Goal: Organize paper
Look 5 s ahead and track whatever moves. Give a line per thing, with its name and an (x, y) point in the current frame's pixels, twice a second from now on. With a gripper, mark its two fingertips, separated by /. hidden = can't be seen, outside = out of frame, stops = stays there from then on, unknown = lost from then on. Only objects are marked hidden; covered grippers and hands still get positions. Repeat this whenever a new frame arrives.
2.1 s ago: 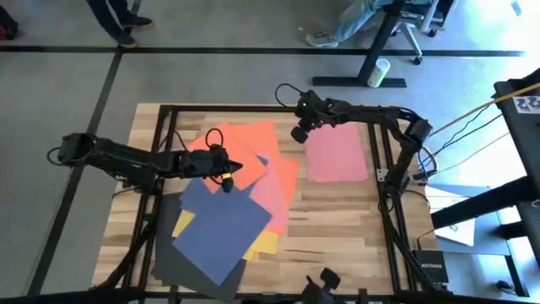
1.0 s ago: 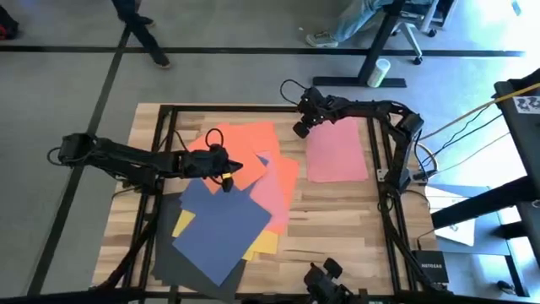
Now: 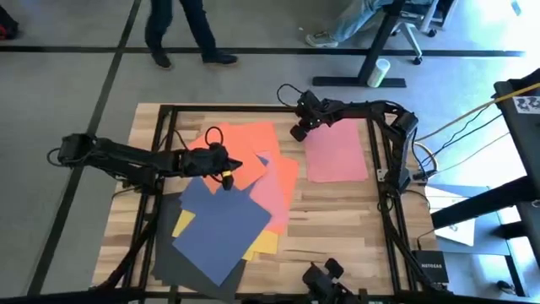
right gripper: (328, 126)/(331, 124) (328, 126)/(331, 124) (324, 134)/(326, 128) (319, 142)/(321, 132) (317, 158)/(319, 147) (317, 174)/(317, 164) (313, 171)/(314, 163) (311, 169)/(312, 161) (310, 166)/(310, 159) stops

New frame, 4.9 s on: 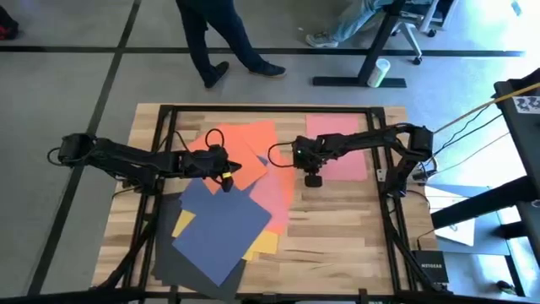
right gripper: (311, 165)/(312, 159) (316, 163)/(316, 157) (318, 163)/(319, 157) (317, 153)/(318, 146) (320, 147)/(321, 140) (323, 145)/(324, 139) (324, 137)/(326, 131) (333, 131)/(337, 127) (338, 129)/(341, 126) stops

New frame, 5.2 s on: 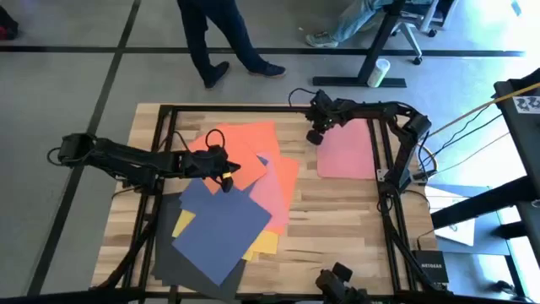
right gripper: (341, 127)/(344, 124) (342, 126)/(345, 124) (329, 134)/(332, 126) (305, 148)/(308, 137) (280, 163)/(280, 152) (264, 171)/(263, 160) (258, 167)/(255, 158) (257, 164)/(253, 155) (257, 163)/(254, 156) (257, 163)/(254, 157) (255, 158)/(253, 154)

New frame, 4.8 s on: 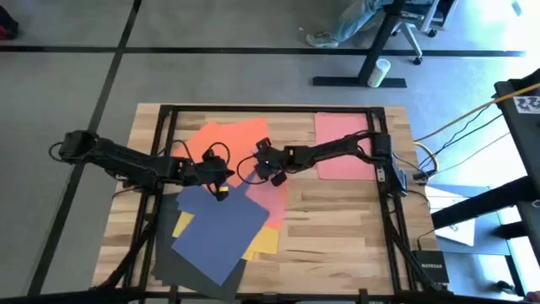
orange paper sheet: (219, 157) (218, 157) (218, 156) (224, 157) (242, 164) (268, 172) (291, 180) (304, 189) (317, 194) (328, 200) (335, 205)
right gripper: (256, 159)/(253, 155) (255, 156)/(253, 153) (254, 156)/(252, 153) (255, 160)/(254, 157) (265, 165)/(263, 162) (287, 178)/(286, 174) (307, 190)/(306, 187) (319, 204)/(317, 201) (333, 214)/(332, 210) (345, 221)/(345, 217) (350, 228)/(351, 225)

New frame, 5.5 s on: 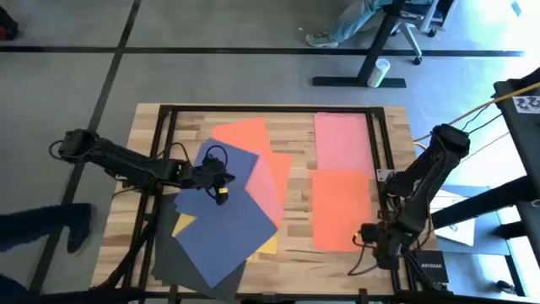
orange paper sheet: (342, 210) (344, 219) (346, 228) (349, 228) (349, 227) (349, 226) (349, 229) stops
right gripper: (356, 236)/(357, 232) (357, 243)/(358, 239) (358, 249)/(359, 246) (360, 252)/(361, 248) (356, 256)/(359, 246) (328, 228)/(332, 217) (315, 221)/(320, 210) (308, 222)/(312, 211) (294, 203)/(296, 192) (279, 184)/(279, 172) (274, 185)/(273, 174)

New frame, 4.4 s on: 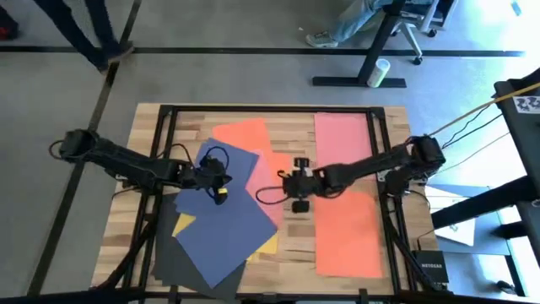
left gripper: (232, 179)/(231, 177) (232, 179)/(231, 177) (232, 179)/(231, 177) (232, 179)/(231, 177) (231, 180)/(230, 178) (230, 188)/(228, 180) (232, 191)/(230, 175) (233, 189)/(233, 170) stops
right gripper: (282, 184)/(282, 172) (274, 184)/(273, 173) (272, 185)/(269, 175) stops

